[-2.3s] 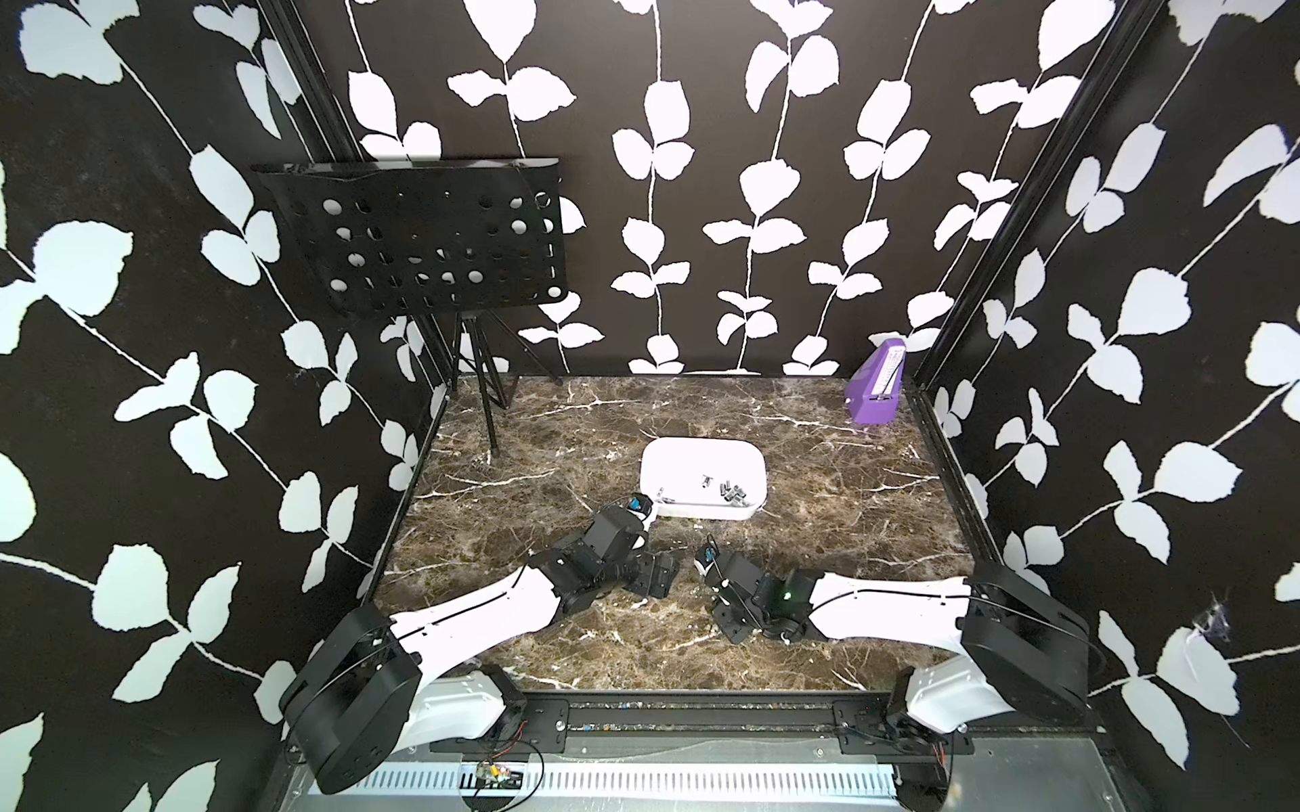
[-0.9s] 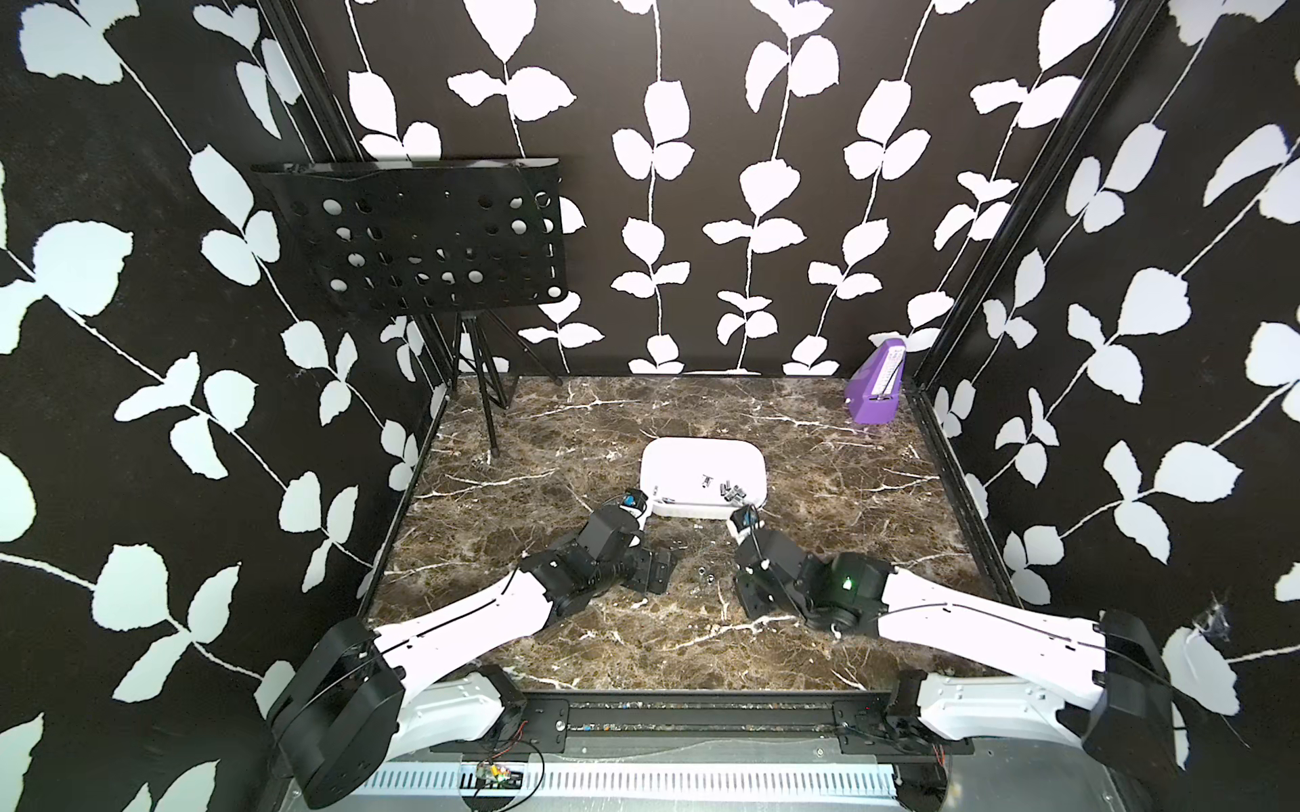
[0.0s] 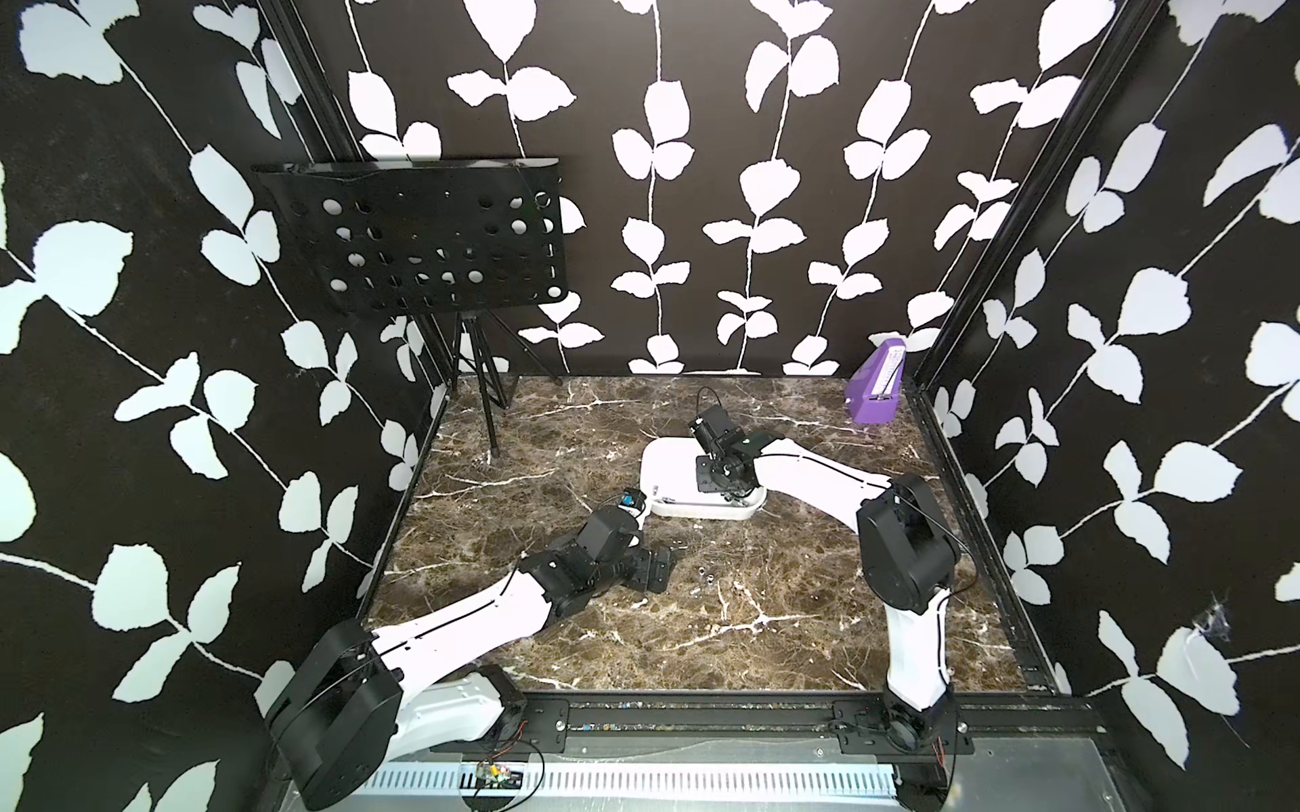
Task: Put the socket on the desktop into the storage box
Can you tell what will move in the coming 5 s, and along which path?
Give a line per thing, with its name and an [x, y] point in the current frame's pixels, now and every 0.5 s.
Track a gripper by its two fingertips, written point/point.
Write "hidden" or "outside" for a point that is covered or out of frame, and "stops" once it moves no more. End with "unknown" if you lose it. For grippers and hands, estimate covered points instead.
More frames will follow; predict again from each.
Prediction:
robot's right gripper: [710, 479]/[717, 479] [724, 476]/[743, 476] [745, 583]/[768, 573] [708, 602]/[726, 588] [706, 597]/[723, 585] [701, 594]/[717, 583] [702, 590]/[715, 581] [700, 587]/[712, 579] [706, 583]/[711, 579] [738, 539]/[745, 536] [719, 481]/[725, 480]

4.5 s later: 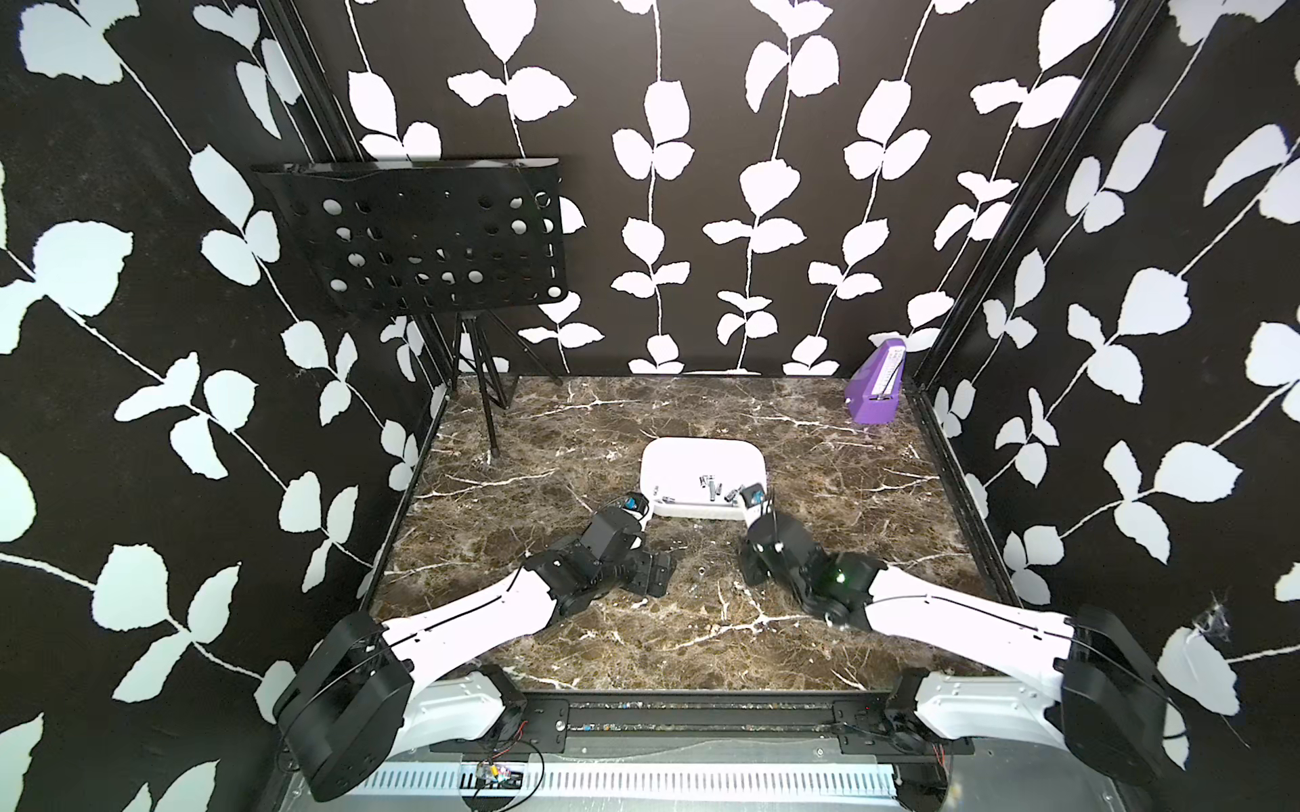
robot's right gripper: [738, 539]/[745, 536] [719, 481]/[725, 480] [708, 479]/[723, 478] [727, 499]/[743, 496] [709, 572]/[723, 564] [698, 577]/[712, 569] [694, 577]/[707, 570] [708, 560]/[712, 557] [724, 476]/[729, 475] [704, 476]/[709, 475] [706, 468]/[721, 467]

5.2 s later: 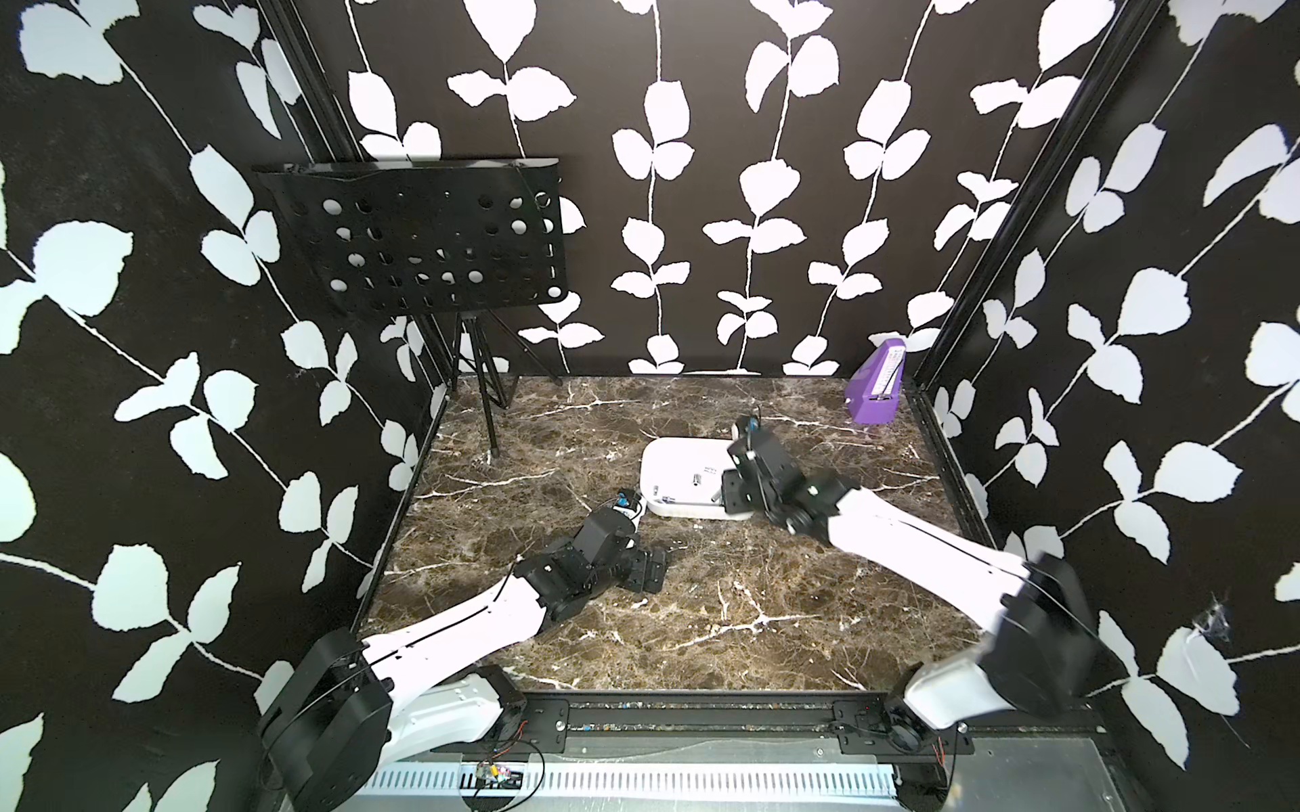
robot's right gripper: [721, 483]/[739, 482] [717, 587]/[739, 578] [694, 598]/[715, 588] [686, 596]/[705, 587] [682, 593]/[695, 586] [685, 593]/[697, 588] [684, 593]/[693, 589] [696, 578]/[703, 576] [715, 491]/[723, 490] [706, 477]/[716, 477] [707, 468]/[724, 469]

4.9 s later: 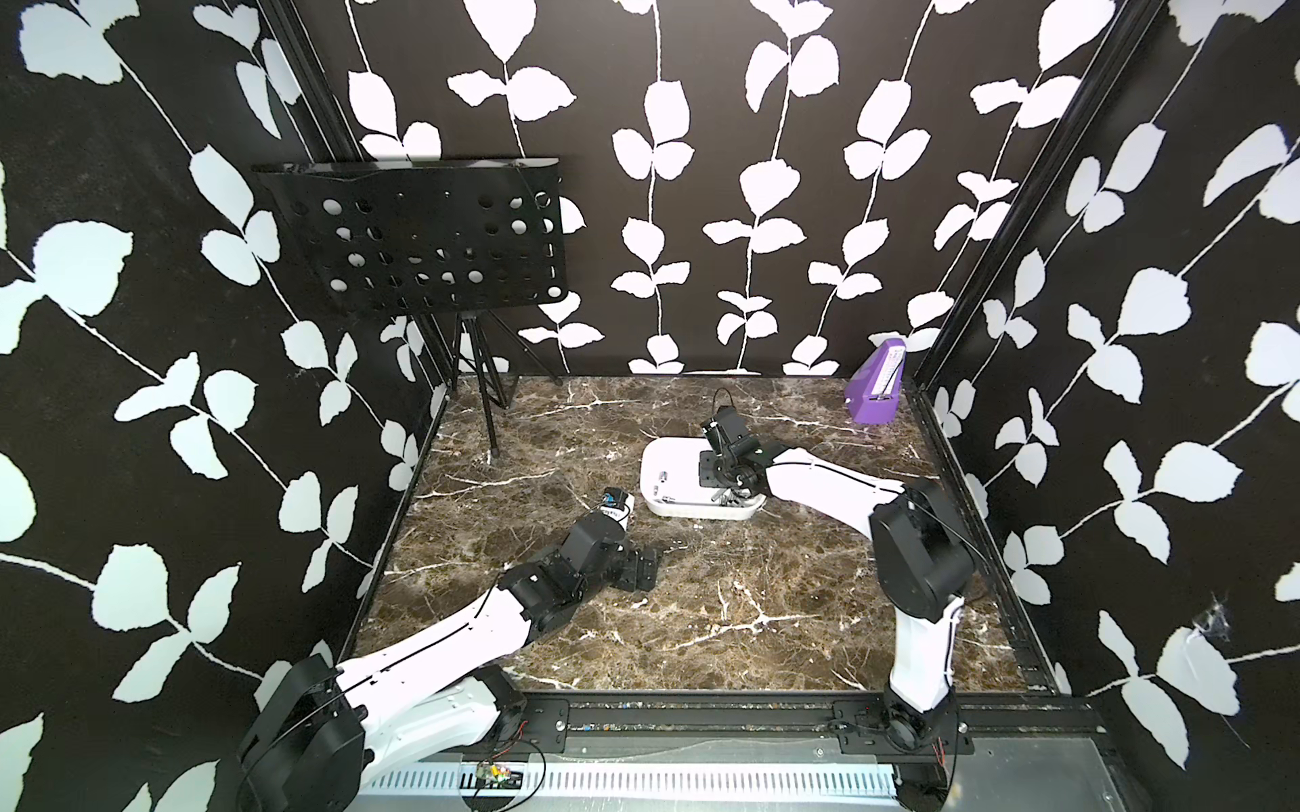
robot's right gripper: [702, 470]/[719, 471] [714, 533]/[733, 530] [700, 568]/[719, 565] [684, 555]/[704, 552] [678, 546]/[703, 545] [676, 542]/[702, 540] [683, 532]/[705, 531] [688, 529]/[703, 528] [687, 526]/[698, 525] [688, 526]/[695, 526] [697, 536]/[705, 535]

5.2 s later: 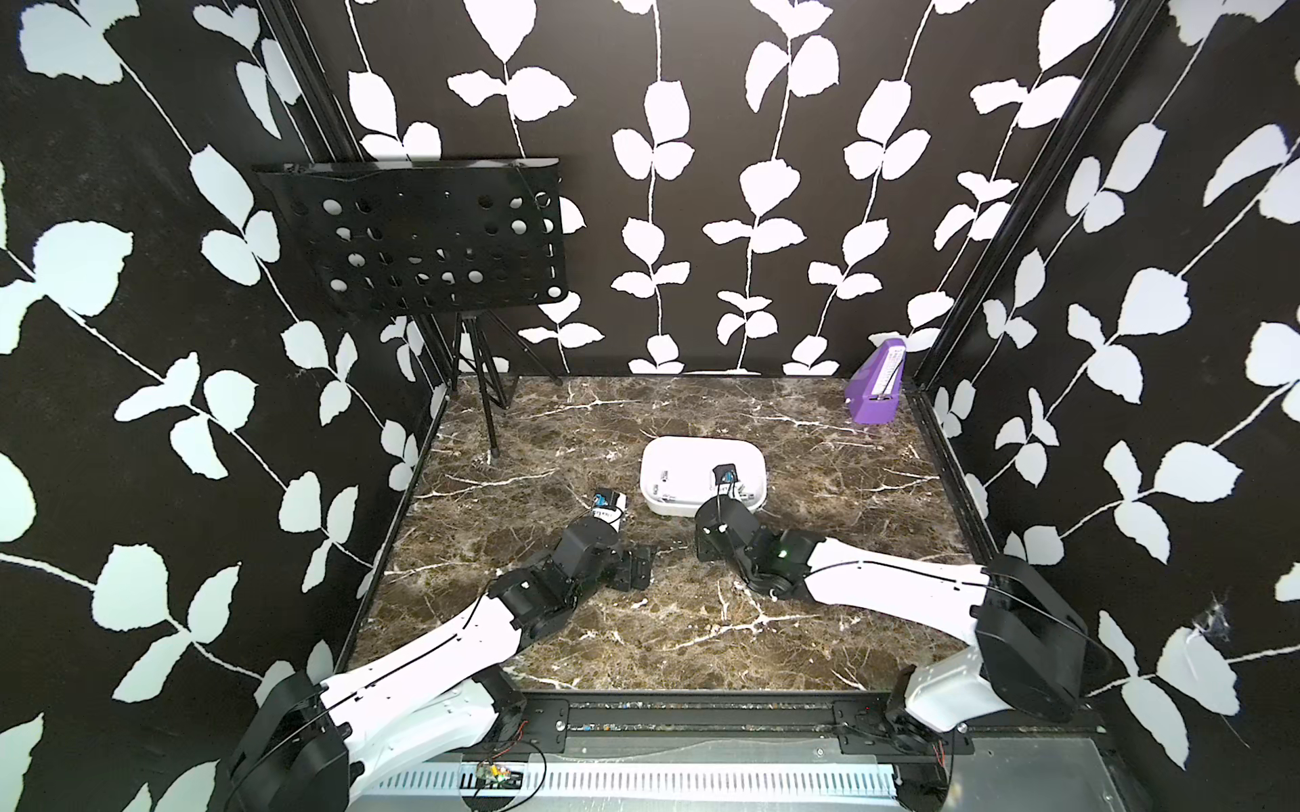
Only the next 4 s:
robot's left gripper: [609, 539]/[654, 548] [607, 541]/[652, 550] [592, 533]/[640, 540] [564, 512]/[616, 517] [504, 464]/[560, 455] [473, 498]/[523, 494] [487, 487]/[536, 484] stops
robot's right gripper: [701, 520]/[710, 519] [706, 476]/[715, 476] [701, 473]/[724, 473] [770, 453]/[823, 455] [825, 480]/[881, 476] [853, 500]/[907, 502] [835, 496]/[887, 496] stops

